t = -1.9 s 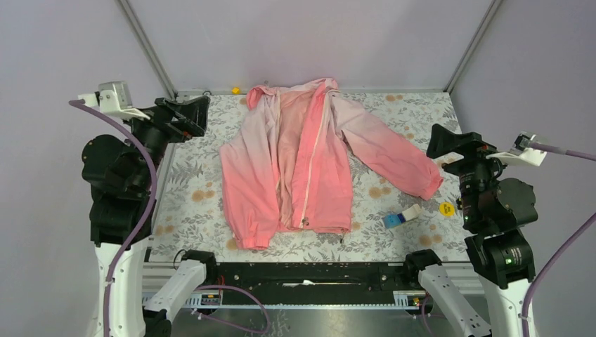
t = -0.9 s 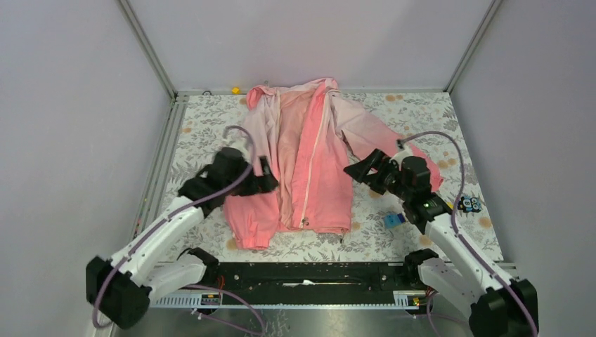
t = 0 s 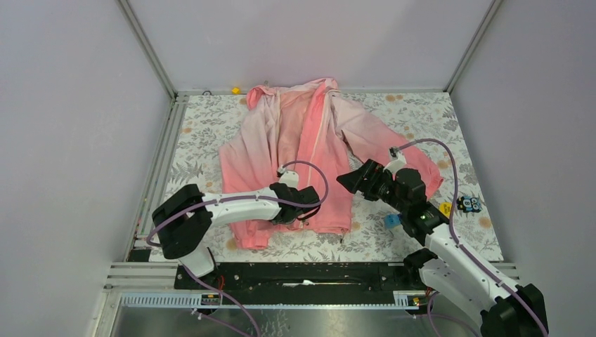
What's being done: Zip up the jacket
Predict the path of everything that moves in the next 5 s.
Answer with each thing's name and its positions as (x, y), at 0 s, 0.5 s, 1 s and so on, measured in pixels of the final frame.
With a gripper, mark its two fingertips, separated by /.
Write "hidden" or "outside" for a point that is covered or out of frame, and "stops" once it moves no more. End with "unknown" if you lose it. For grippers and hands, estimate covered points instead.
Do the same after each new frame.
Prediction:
pink jacket: (305, 164) (302, 165) (300, 167) (300, 167) (300, 167) (299, 165) (296, 165) (294, 166) stops
robot's left gripper: (269, 213)/(273, 213) (199, 178)/(200, 178) (188, 179)/(210, 159) (253, 193)/(269, 185) (262, 185)/(273, 180) (255, 175)/(256, 175) (218, 157)/(218, 157) (208, 153)/(209, 153) (187, 149)/(188, 149) (213, 141)/(213, 140) (248, 177)/(275, 175)
robot's right gripper: (338, 178)/(353, 183) (321, 190)/(338, 194) (305, 205)/(312, 206) (298, 209)/(302, 209) (299, 213)/(304, 214) (301, 213)/(306, 214) (300, 212)/(300, 212) (340, 197)/(340, 197) (382, 177)/(382, 177) (372, 180)/(372, 180) (322, 211)/(331, 211)

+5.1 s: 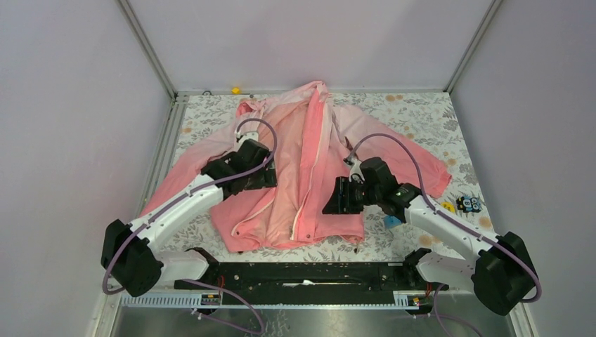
robot's left gripper: (248, 182)/(272, 180) (252, 212)/(277, 209) (283, 201)/(306, 201) (290, 205)/(307, 205) (306, 207)/(307, 207) (309, 197)/(309, 197) (313, 189)/(313, 189) (311, 186)/(322, 185) (315, 202)/(321, 203) (325, 205)/(325, 205) (332, 201)/(332, 201)
robot's right gripper: (323, 211)/(331, 212) (351, 222)/(358, 224) (332, 215)/(344, 215) (314, 212)/(319, 213) (316, 224)/(323, 224) (311, 220)/(320, 216) (309, 206)/(318, 201) (319, 204)/(319, 204) (321, 214)/(321, 214) (325, 212)/(333, 209) (336, 209)/(348, 206)

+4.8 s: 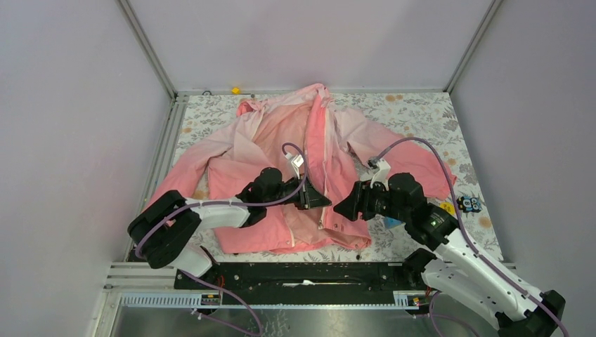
robot's left gripper: (331, 202)/(331, 202) (332, 201)/(332, 201) (337, 198)/(337, 198) (340, 199)/(340, 199) (339, 200)/(339, 200) (336, 205)/(336, 205) (337, 207)/(338, 207) (322, 209)/(335, 215) (327, 207)/(336, 210) (335, 212)/(337, 213) (333, 220)/(335, 221)
robot's right gripper: (334, 208)/(345, 204) (325, 217)/(333, 215) (324, 214)/(332, 211) (329, 206)/(334, 204) (330, 204)/(339, 202) (328, 195)/(335, 200) (330, 196)/(330, 197) (337, 185)/(337, 185) (344, 189)/(344, 189) (344, 189)/(344, 189) (338, 193)/(338, 193)

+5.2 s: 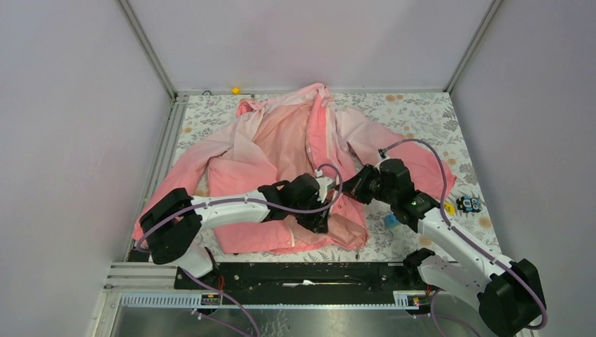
robot's left gripper: (320, 226)/(327, 230) (309, 210)/(324, 217) (323, 206)/(330, 206) (329, 200)/(333, 200) (334, 199)/(334, 199) (329, 192)/(329, 192) (329, 194)/(329, 194) stops
robot's right gripper: (337, 188)/(337, 188) (338, 179)/(338, 179) (338, 178)/(338, 178) (336, 181)/(336, 181) (333, 187)/(336, 188) (331, 205)/(336, 204) (327, 211)/(330, 213) stops

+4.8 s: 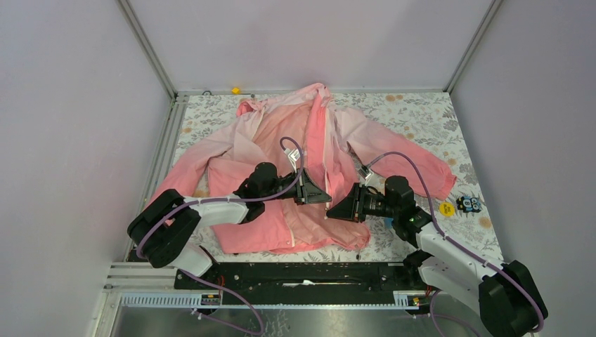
robot's left gripper: (331, 198)/(332, 198) (331, 198)/(332, 198) (334, 196)/(334, 196) (334, 192)/(334, 192) (334, 190)/(334, 190) (338, 186)/(339, 186) (333, 193)/(334, 193) (336, 196)/(337, 196) stops
robot's right gripper: (326, 213)/(328, 214) (327, 213)/(328, 214) (328, 215)/(328, 215) (336, 211)/(336, 211) (337, 209)/(337, 210) (333, 214)/(338, 213) (335, 207)/(343, 201) (327, 207)/(331, 203) stops

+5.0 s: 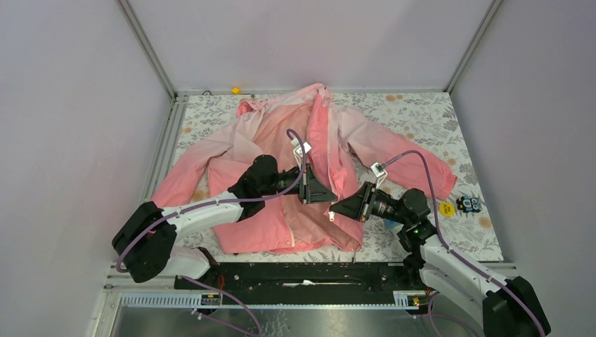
robot's left gripper: (337, 197)/(338, 197) (336, 199)/(336, 199) (333, 199)/(334, 199) (333, 191)/(333, 191) (334, 190)/(335, 191) (335, 190)/(335, 190) (334, 189)/(336, 189) (299, 190)/(319, 189) (279, 238)/(296, 232) (283, 232)/(295, 230) (274, 235)/(287, 233)
robot's right gripper: (330, 206)/(330, 206) (330, 209)/(331, 207) (330, 206)/(332, 204) (330, 198)/(334, 197) (328, 200)/(331, 199) (328, 199)/(328, 199) (328, 198)/(328, 198) (335, 194)/(335, 194) (338, 193)/(338, 193) (339, 198)/(340, 198) (339, 199)/(339, 199)

